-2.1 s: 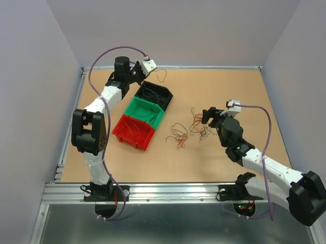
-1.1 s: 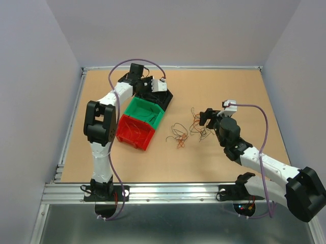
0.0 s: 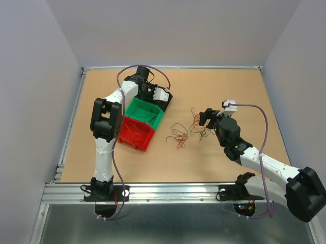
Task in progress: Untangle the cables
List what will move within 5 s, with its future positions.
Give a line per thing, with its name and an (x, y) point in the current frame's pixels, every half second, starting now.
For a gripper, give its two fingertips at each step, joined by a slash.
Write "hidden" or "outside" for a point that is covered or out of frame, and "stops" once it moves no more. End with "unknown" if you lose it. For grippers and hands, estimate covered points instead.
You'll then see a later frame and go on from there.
long black cable: (200, 128) (200, 128) (200, 128) (200, 128) (200, 128) (193, 125) (187, 123) (182, 127) (181, 123) (177, 106) (170, 82)
thin orange cable: (198, 124) (198, 124) (198, 124) (198, 124) (198, 124) (194, 120) (190, 118) (183, 123) (183, 128) (192, 122) (206, 112)
robot's left gripper: (152, 96)/(152, 96) (153, 87)/(152, 93) (150, 79)/(151, 91) (157, 83)/(165, 95) (141, 88)/(155, 98) (150, 92)/(161, 106) (168, 107)/(173, 124) (182, 117)/(183, 124) (185, 112)/(185, 112) (185, 77)/(185, 77) (144, 43)/(144, 43)
robot's right gripper: (201, 111)/(214, 112) (199, 113)/(212, 114) (195, 115)/(208, 115) (203, 120)/(212, 121) (205, 122)/(206, 122) (194, 117)/(194, 117) (186, 122)/(186, 122) (184, 124)/(184, 124) (180, 127)/(185, 120) (181, 125)/(181, 125) (204, 113)/(204, 113)

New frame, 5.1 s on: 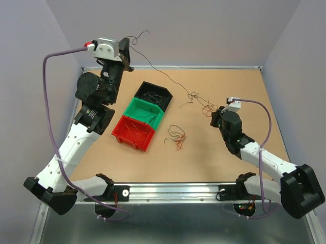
long black cable: (168, 76) (157, 75) (150, 83) (144, 93) (149, 104) (146, 113) (157, 114) (164, 110) (158, 103) (149, 95) (147, 105)
thin orange cable: (209, 109) (221, 111) (227, 112) (232, 113) (213, 126) stops
robot's left gripper: (127, 38)/(127, 38) (97, 32)/(97, 32) (48, 33)/(48, 33) (77, 36)/(77, 36) (123, 54)/(123, 54) (131, 58)/(131, 58) (150, 56)/(150, 56) (153, 55)/(153, 55) (142, 41)/(142, 41) (99, 3)/(99, 3) (124, 30)/(124, 30)
robot's right gripper: (213, 112)/(213, 112) (224, 114)/(224, 114) (236, 117)/(236, 117) (233, 114)/(238, 117) (202, 118)/(215, 116) (188, 129)/(197, 122) (177, 143)/(180, 131) (160, 135)/(166, 125) (160, 128)/(162, 125) (161, 127)/(161, 127) (168, 123)/(168, 123)

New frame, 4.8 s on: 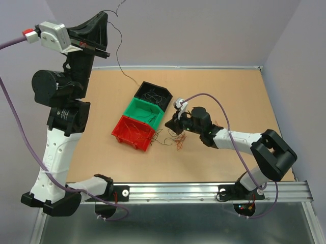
long black cable: (144, 97) (151, 117) (152, 121) (151, 122) (152, 124) (151, 124) (150, 125) (152, 129) (152, 130) (153, 131) (154, 132)
robot's left gripper: (105, 12)/(105, 12) (135, 53)/(135, 53) (137, 61)/(137, 61) (132, 64)/(132, 64) (133, 76)/(133, 76) (128, 75)/(128, 75) (125, 73)/(125, 73) (135, 83)/(135, 83) (140, 85)/(140, 85) (141, 84)/(141, 84) (141, 87)/(141, 87)
robot's right gripper: (164, 125)/(164, 125) (173, 124)/(173, 124) (175, 126)/(175, 125) (162, 120)/(167, 116) (157, 102)/(164, 100) (159, 102)/(159, 102) (157, 105)/(160, 104) (150, 113)/(155, 107) (136, 119)/(141, 109) (129, 115)/(130, 113) (136, 109)/(136, 109)

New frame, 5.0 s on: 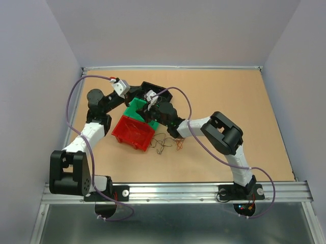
robot's left gripper: (141, 87)/(141, 87) (141, 93)/(141, 93) (139, 96)/(139, 96) (139, 100)/(139, 100) (139, 103)/(139, 103) (146, 109)/(146, 109) (147, 113)/(147, 113) (144, 108)/(146, 114) (140, 103)/(145, 112) (133, 93)/(143, 107) (119, 86)/(134, 96)
robot's right gripper: (137, 109)/(137, 109) (145, 112)/(145, 112) (143, 115)/(144, 115) (145, 116)/(150, 111) (151, 115)/(156, 110) (155, 112)/(161, 107) (168, 115)/(175, 110) (172, 116)/(178, 111) (168, 125)/(174, 119) (158, 148)/(164, 136) (157, 148)/(162, 140)

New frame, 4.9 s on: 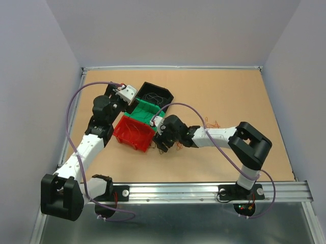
long black cable: (156, 137) (156, 140) (156, 131) (150, 121) (148, 115) stops
robot's left gripper: (119, 86)/(135, 97) (120, 87)/(136, 98) (119, 86)/(135, 97) (101, 86)/(120, 91) (101, 86)/(121, 91) (106, 87)/(124, 94) (110, 88)/(128, 96) (106, 85)/(125, 90) (129, 93)/(143, 106) (131, 92)/(145, 104) (129, 93)/(143, 105)
robot's right gripper: (157, 148)/(162, 138) (159, 148)/(159, 148) (161, 135)/(161, 135) (148, 118)/(148, 118) (150, 103)/(150, 103) (150, 118)/(150, 118) (149, 114)/(153, 109) (156, 110)/(166, 102) (169, 121)/(181, 115) (170, 139)/(179, 132) (171, 131)/(171, 131)

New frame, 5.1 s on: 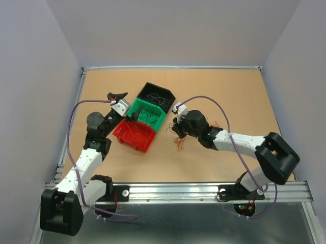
thin orange cable: (179, 142) (178, 142) (168, 121) (176, 121) (171, 124) (169, 118) (172, 123) (173, 131) stops
thin grey cable: (173, 130) (171, 119) (165, 98) (168, 89) (168, 89) (168, 80) (179, 71) (199, 63) (175, 71) (163, 82) (157, 84)
robot's left gripper: (128, 93)/(142, 106) (126, 92)/(141, 105) (130, 94)/(144, 108) (139, 97)/(151, 112) (155, 103)/(162, 121) (168, 97)/(172, 106) (187, 114)/(188, 117) (174, 104)/(180, 113) (125, 82)/(136, 85) (121, 82)/(132, 83) (121, 82)/(132, 83)
robot's right gripper: (171, 128)/(171, 128) (172, 111)/(172, 111) (167, 86)/(167, 86) (175, 71)/(175, 71) (174, 72)/(174, 72) (171, 65)/(171, 65) (195, 29)/(195, 29) (221, 29)/(221, 29) (174, 53)/(174, 53) (165, 68)/(165, 68) (157, 67)/(157, 67)

